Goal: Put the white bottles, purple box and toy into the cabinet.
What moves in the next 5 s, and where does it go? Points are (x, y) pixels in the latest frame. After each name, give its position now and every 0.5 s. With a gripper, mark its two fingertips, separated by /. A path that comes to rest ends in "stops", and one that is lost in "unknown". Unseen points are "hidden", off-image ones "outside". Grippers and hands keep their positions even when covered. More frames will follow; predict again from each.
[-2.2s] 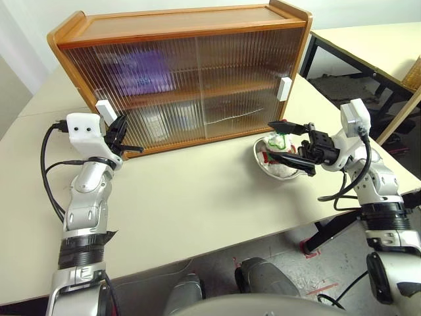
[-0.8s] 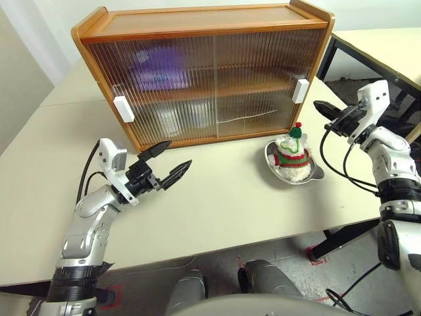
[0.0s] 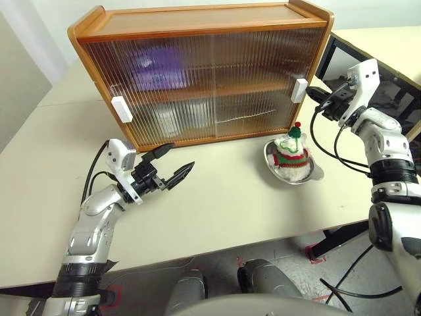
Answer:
ribbed glass sliding door with white handle: (260, 80) (244, 82) (222, 84) (209, 85) (199, 86) (196, 86) (195, 86) (192, 86) (186, 87) stops
white plush toy in Christmas sweater: (290, 155) (290, 155) (292, 156) (292, 157) (293, 157) (293, 157) (293, 157) (294, 157) (295, 158) stops
stainless steel bowl with handles: (290, 161) (290, 161) (292, 162) (292, 162) (293, 163) (293, 163) (293, 163) (294, 163) (295, 163) stops
left gripper: (175, 144)/(195, 161) (174, 141)/(195, 159) (172, 139)/(193, 157) (173, 138)/(194, 159) (175, 136)/(194, 160) (175, 135)/(195, 160) (175, 135)/(194, 160) (174, 135)/(194, 161) (174, 135)/(194, 161) (176, 135)/(196, 161) (177, 138)/(196, 164)
right gripper: (306, 88)/(306, 90) (291, 88)/(291, 90) (270, 90)/(270, 92) (255, 93)/(255, 96) (241, 95)/(241, 97) (237, 96)/(237, 98) (241, 99)/(241, 101) (241, 100)/(241, 102) (229, 95)/(229, 97) (257, 97)/(255, 104) (309, 121)/(299, 135)

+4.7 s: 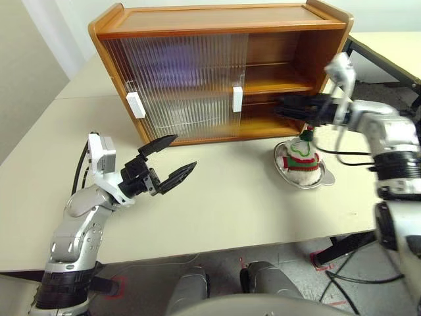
white plush toy in Christmas sweater: (301, 160) (295, 157) (296, 158) (294, 158) (293, 154) (291, 135) (283, 103) (276, 70) (269, 63) stops
stainless steel bowl with handles: (301, 165) (295, 163) (296, 164) (294, 164) (292, 162) stops
right gripper: (277, 99)/(273, 110) (330, 136)/(317, 152) (304, 151)/(294, 163) (294, 156)/(288, 162) (297, 152)/(293, 155) (296, 133)/(293, 136) (288, 102)/(285, 105) (279, 71)/(276, 74) (271, 65)/(269, 67) (275, 62)/(265, 65) (290, 77)/(279, 83)

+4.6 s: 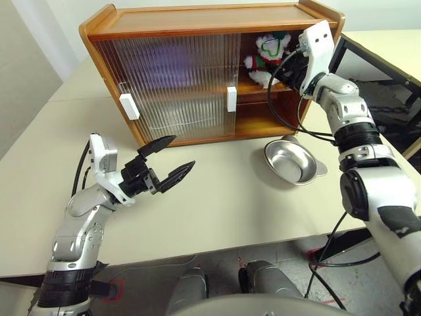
stainless steel bowl with handles: (291, 161) (292, 162) (292, 162) (291, 161) (293, 162) (293, 163) (289, 164) (287, 156) (279, 144) (268, 135) (262, 126)
right gripper: (276, 61)/(265, 65) (293, 81)/(282, 88) (310, 101)/(299, 111) (324, 132)/(314, 139) (324, 159)/(320, 161) (318, 169)/(320, 172) (314, 164)/(315, 166) (313, 153)/(314, 155) (305, 142)/(306, 144) (291, 134)/(292, 135) (282, 126)/(282, 128)

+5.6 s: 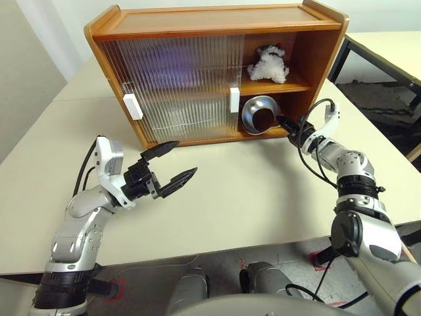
ribbed glass sliding door with white handle: (188, 88) (187, 87) (187, 87) (186, 87) (184, 88) (183, 88) (185, 87) (193, 87) (211, 86) (233, 84) (261, 84)
right gripper: (276, 117)/(277, 118) (274, 114)/(275, 116) (273, 113)/(274, 117) (271, 112)/(272, 119) (265, 117)/(267, 123) (243, 120)/(245, 124) (215, 104)/(216, 106) (218, 98)/(218, 100) (236, 95)/(236, 97) (254, 93)/(255, 95) (282, 92)/(283, 93)

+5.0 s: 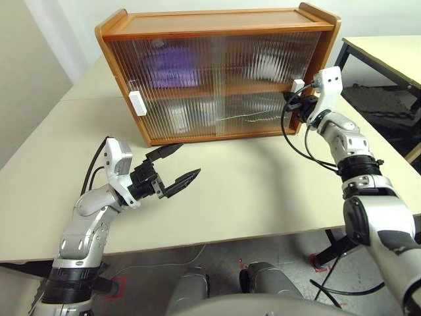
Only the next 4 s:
ribbed glass sliding door with white handle: (261, 84) (272, 83) (272, 82) (276, 81) stops
left gripper: (184, 144)/(201, 169) (183, 144)/(201, 170) (172, 147)/(190, 171) (110, 157)/(137, 171) (25, 169)/(67, 167) (15, 172)/(57, 167) (11, 171)/(55, 169) (12, 170)/(55, 167) (13, 169)/(57, 165)
right gripper: (282, 92)/(283, 93) (293, 92)/(294, 94) (292, 96)/(291, 99) (303, 122)/(293, 128) (352, 131)/(335, 135) (373, 131)/(351, 132) (371, 138)/(349, 141) (371, 137)/(349, 140) (371, 131)/(349, 135)

